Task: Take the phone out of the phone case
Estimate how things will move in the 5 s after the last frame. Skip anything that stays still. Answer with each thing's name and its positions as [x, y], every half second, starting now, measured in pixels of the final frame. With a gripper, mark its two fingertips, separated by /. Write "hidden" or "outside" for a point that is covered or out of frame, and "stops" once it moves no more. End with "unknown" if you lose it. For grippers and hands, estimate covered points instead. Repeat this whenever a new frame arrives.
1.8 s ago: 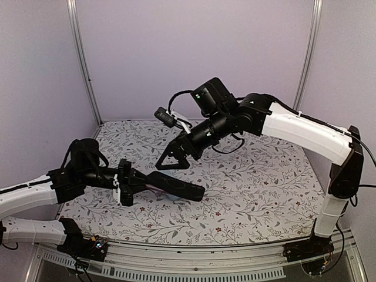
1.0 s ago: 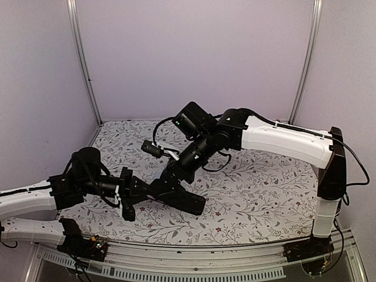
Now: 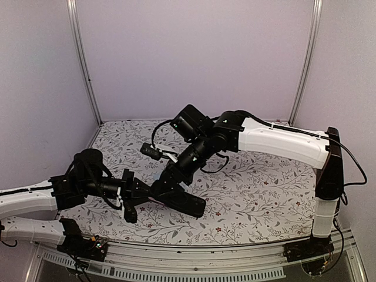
black phone case: [178, 200] [177, 199] [177, 198] [177, 193] [177, 190] [176, 191] [176, 189] [176, 188] [176, 186] [174, 182] [170, 175]
pink phone with black screen: [173, 202] [173, 201] [172, 200] [172, 194] [171, 191] [171, 192] [170, 192] [170, 192] [169, 192] [168, 189] [166, 183]
robot's left gripper: [159, 195]/[159, 196] [159, 195]/[159, 197] [159, 194]/[159, 196] [159, 189]/[159, 191] [159, 187]/[159, 189] [158, 189]/[158, 191] [158, 188]/[158, 190] [158, 188]/[157, 190] [156, 189]/[156, 191] [155, 185]/[155, 187] [150, 178]/[150, 179]
robot's right gripper: [155, 199]/[161, 187] [156, 199]/[162, 184] [155, 186]/[166, 166] [148, 186]/[165, 162] [153, 182]/[170, 159] [152, 186]/[168, 162] [152, 185]/[168, 161] [154, 184]/[171, 160] [160, 187]/[176, 165] [162, 187]/[170, 176] [157, 177]/[162, 172]

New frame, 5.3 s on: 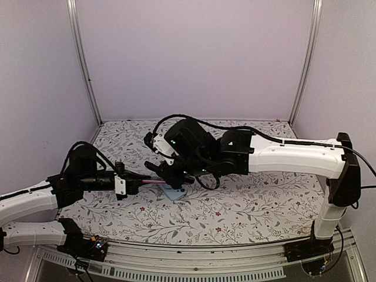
black phone case: [169, 173] [172, 172] [181, 166] [211, 147] [208, 142] [206, 149] [206, 155] stops
pink phone with black screen: [165, 182] [165, 180] [163, 180] [160, 161] [160, 159] [159, 157] [158, 155] [161, 156] [169, 133] [167, 141] [171, 154]
robot's left gripper: [150, 177]/[150, 179] [149, 176]/[149, 178] [148, 176]/[148, 178] [144, 162]/[144, 164] [143, 161]/[143, 162] [142, 158]/[142, 160] [141, 157]/[142, 159] [145, 159]/[145, 160] [156, 137]/[157, 139] [159, 138]/[160, 139] [160, 155]/[160, 155]
robot's right gripper: [157, 175]/[161, 171] [161, 172]/[165, 168] [172, 165]/[176, 162] [207, 141]/[210, 140] [210, 131]/[212, 131] [208, 146]/[209, 147] [209, 146]/[214, 148] [214, 143]/[228, 146] [223, 142]/[239, 146] [232, 141]/[248, 146] [233, 142]/[247, 147]

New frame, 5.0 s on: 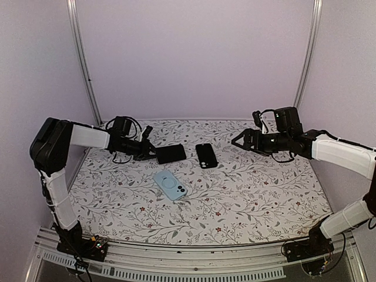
phone in light blue case: [170, 185] [170, 185] [170, 185] [170, 185] [170, 185] [170, 185] [170, 185] [170, 185] [170, 185] [170, 185] [176, 191]
robot's left gripper: [160, 154]/[160, 154] [162, 157]/[162, 157] [163, 156]/[163, 155] [161, 159]/[163, 157] [156, 159]/[158, 158] [145, 159]/[153, 157] [114, 126]/[132, 124] [93, 125]/[114, 128] [90, 123]/[111, 126] [92, 124]/[112, 128] [104, 125]/[121, 135]
robot's right gripper: [233, 142]/[247, 147] [233, 142]/[247, 147] [233, 142]/[247, 147] [233, 143]/[248, 148] [233, 143]/[248, 149] [230, 139]/[246, 144] [183, 163]/[203, 154] [163, 189]/[181, 175] [165, 196]/[182, 182] [166, 193]/[180, 183] [171, 198]/[184, 187]

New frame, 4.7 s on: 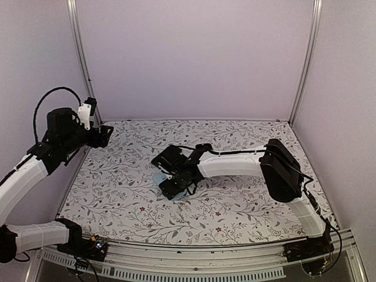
phone in light blue case: [170, 186] [179, 193] [190, 196] [185, 192] [179, 203] [178, 203] [175, 190] [171, 150] [165, 145] [163, 147] [163, 151]
robot's left gripper: [94, 124]/[113, 129] [111, 127]/[126, 142] [132, 141]/[140, 165] [155, 178]/[153, 199] [161, 183]/[159, 199] [162, 196]/[161, 197] [160, 188]/[160, 191] [152, 153]/[152, 156] [144, 150]/[144, 152] [143, 150]/[143, 153] [142, 140]/[137, 165]
robot's right gripper: [167, 193]/[180, 183] [178, 202]/[191, 191] [192, 203]/[203, 194] [190, 200]/[195, 191] [188, 211]/[190, 201] [188, 210]/[189, 201] [191, 192]/[195, 175] [204, 171]/[206, 142] [186, 162]/[187, 138] [184, 151]/[184, 142] [182, 151]/[182, 146]

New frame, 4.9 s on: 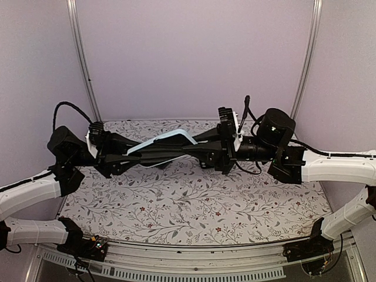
phone in light blue case: [162, 149] [172, 166] [181, 184] [177, 181] [175, 175] [173, 175] [171, 177] [167, 180] [165, 181] [164, 182] [164, 186]
robot's left gripper: [142, 146]/[140, 159] [132, 154]/[122, 187] [139, 175]/[129, 195] [143, 184]/[133, 202] [147, 185]/[139, 199] [147, 186]/[142, 196] [144, 191]/[141, 197] [140, 199]/[137, 204] [142, 199]/[135, 209] [147, 193]/[137, 211] [145, 200]/[136, 215]
robot's right gripper: [182, 148]/[182, 144] [200, 160]/[200, 155] [205, 176]/[203, 172] [200, 174]/[198, 169] [196, 168]/[195, 164] [194, 169]/[192, 165] [192, 170]/[190, 166] [188, 174]/[186, 169] [187, 176]/[185, 172] [184, 174]/[182, 169] [185, 180]/[183, 176]

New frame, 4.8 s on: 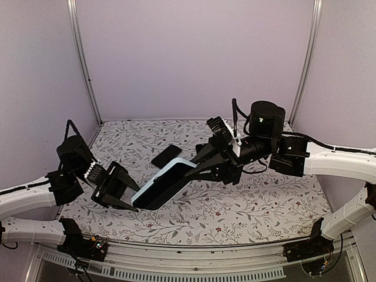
phone in light blue case: [164, 184] [164, 190] [164, 196] [164, 198] [164, 200] [166, 200] [167, 198] [175, 184] [181, 165] [175, 152] [170, 143]
robot's left gripper: [146, 196]/[137, 211] [142, 205]/[134, 218] [146, 203]/[136, 221] [146, 207]/[138, 220] [146, 210]/[138, 223] [148, 208]/[140, 222] [150, 205]/[143, 220] [151, 181]/[148, 200] [136, 150]/[140, 170] [138, 159]/[140, 173] [137, 160]/[138, 173]
robot's right gripper: [185, 176]/[183, 172] [184, 187]/[181, 183] [183, 187]/[180, 183] [184, 188]/[181, 184] [183, 191]/[180, 187] [183, 191]/[180, 187] [184, 190]/[181, 186] [191, 178]/[189, 173] [194, 162]/[194, 158] [192, 144]/[193, 139] [189, 143]/[190, 138]

